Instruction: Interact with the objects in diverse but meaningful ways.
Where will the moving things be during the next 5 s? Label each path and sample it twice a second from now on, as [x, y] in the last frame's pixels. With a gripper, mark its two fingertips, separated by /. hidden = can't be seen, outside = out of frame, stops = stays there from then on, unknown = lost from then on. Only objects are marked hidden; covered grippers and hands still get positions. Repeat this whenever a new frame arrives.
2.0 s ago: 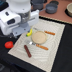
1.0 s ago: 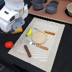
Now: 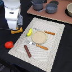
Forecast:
toy bread loaf: [17, 30] [17, 30] [17, 30] [17, 30] [17, 30] [17, 29] [18, 27] [23, 22] [28, 21] [33, 22] [37, 26]
gripper: [15, 29]/[16, 21] [17, 29]/[17, 22] [18, 30]/[18, 23] [19, 31]/[18, 24] [19, 31]/[18, 24] [19, 30]/[18, 26] [20, 27]/[19, 23] [25, 21]/[24, 18] [30, 20]/[29, 17] [35, 21]/[34, 17] [39, 25]/[38, 21]

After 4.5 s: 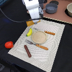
toy bread loaf: [33, 22] [37, 26] [40, 30] [41, 33] [40, 35] [40, 36] stops
gripper: [35, 21]/[34, 17] [39, 25]/[38, 21] [43, 29]/[42, 24] [43, 33]/[43, 28] [42, 35]/[42, 30] [43, 37]/[44, 32] [41, 38]/[44, 30] [41, 31]/[46, 23] [34, 29]/[39, 21] [27, 33]/[33, 26] [19, 38]/[26, 31]

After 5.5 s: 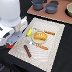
red tomato: [9, 45] [9, 45] [9, 45] hidden hidden hidden hidden [10, 45] [11, 43] [17, 36] [26, 28]
gripper: [11, 42]/[20, 34] [8, 43]/[15, 35] [10, 45]/[14, 35] [9, 46]/[11, 36] [10, 47]/[12, 37] [10, 48]/[12, 39] [7, 50]/[9, 40] [7, 48]/[9, 43] [7, 48]/[9, 43] [16, 40]/[16, 34] [29, 29]/[28, 24]

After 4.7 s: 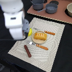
red tomato: [20, 32] [29, 25] [38, 17] [44, 12] [48, 8] [51, 4] [53, 3] [51, 6] [50, 8] stops
gripper: [21, 35]/[21, 30] [33, 25]/[32, 21] [41, 18]/[38, 15] [45, 15]/[42, 11] [48, 11]/[46, 8] [52, 6]/[50, 3] [54, 4]/[52, 1] [53, 4]/[51, 1] [55, 3]/outside outside [53, 5]/[50, 0]

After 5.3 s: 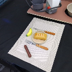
gripper: [51, 10]/[48, 4] [45, 20]/[44, 13] [39, 28]/[39, 20] [35, 33]/[36, 25] [30, 37]/[34, 28] [26, 41]/[34, 32] [23, 47]/[32, 39] [23, 53]/[32, 45] [23, 54]/[32, 46] stops

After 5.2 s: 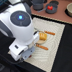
brown sausage: [28, 51] [29, 51] [30, 50] [25, 47] [21, 40] [19, 36] [18, 33] [18, 31] [18, 29] [19, 29] [20, 29]
gripper: [24, 54]/[31, 47] [27, 51]/[29, 50] [28, 51]/[30, 50] [23, 47]/[25, 45] [20, 40]/[22, 39] [18, 36]/[20, 35] [17, 33]/[19, 32] [17, 31]/[18, 30] [18, 29]/[19, 28] [19, 28]/[20, 27] [18, 29]/[23, 24]

